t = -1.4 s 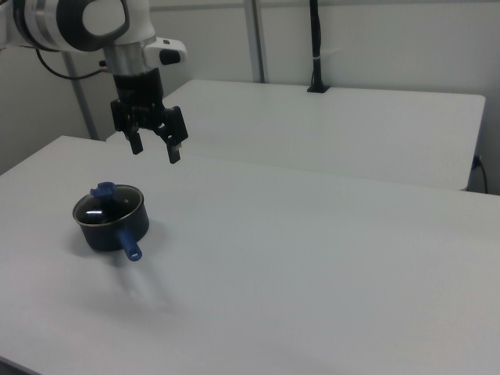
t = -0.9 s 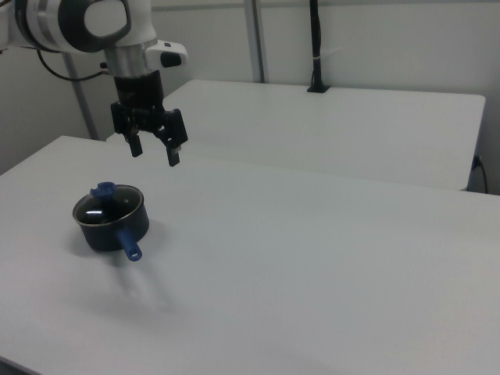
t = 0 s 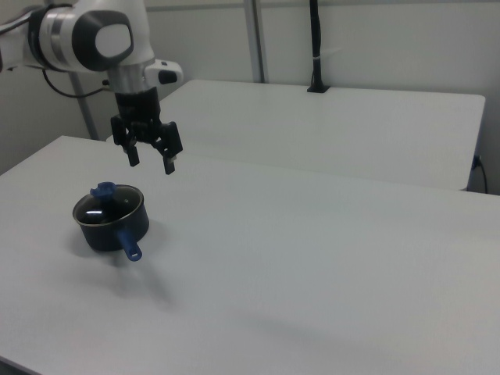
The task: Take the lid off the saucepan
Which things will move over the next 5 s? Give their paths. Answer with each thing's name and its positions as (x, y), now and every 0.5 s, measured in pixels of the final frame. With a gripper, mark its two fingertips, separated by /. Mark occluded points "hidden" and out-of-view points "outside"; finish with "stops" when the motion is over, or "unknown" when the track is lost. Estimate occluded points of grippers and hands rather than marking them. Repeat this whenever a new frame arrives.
glass lid with blue knob: (108, 203) (108, 203) (108, 203) (108, 203) (108, 203) (108, 197) (108, 191) (125, 187) (161, 184) (194, 189) (225, 203)
gripper: (169, 173)/(137, 166) (141, 179)/(110, 173) (114, 179)/(86, 173) (119, 190)/(94, 184) (117, 195)/(93, 191) (114, 196)/(98, 193) (118, 190)/(101, 187) (118, 175)/(101, 172) (150, 171)/(133, 168) (215, 180)/(196, 177) (252, 195)/(233, 190)

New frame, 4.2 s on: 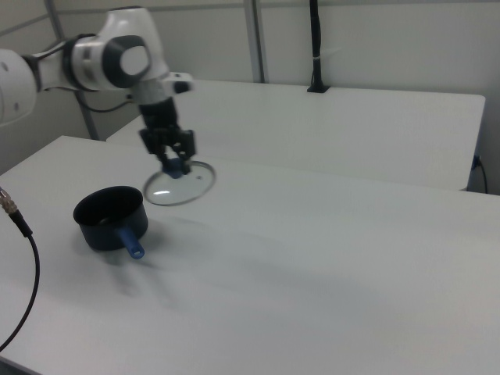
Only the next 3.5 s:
glass lid with blue knob: (179, 182) (209, 196) (239, 210) (245, 222) (244, 234) (243, 241) stops
gripper: (186, 173)/(168, 171) (235, 187)/(217, 183) (255, 203)/(236, 198) (256, 221)/(237, 216) (253, 234)/(235, 228) (255, 233)/(232, 227) (250, 202)/(222, 193) (207, 166)/(176, 156)

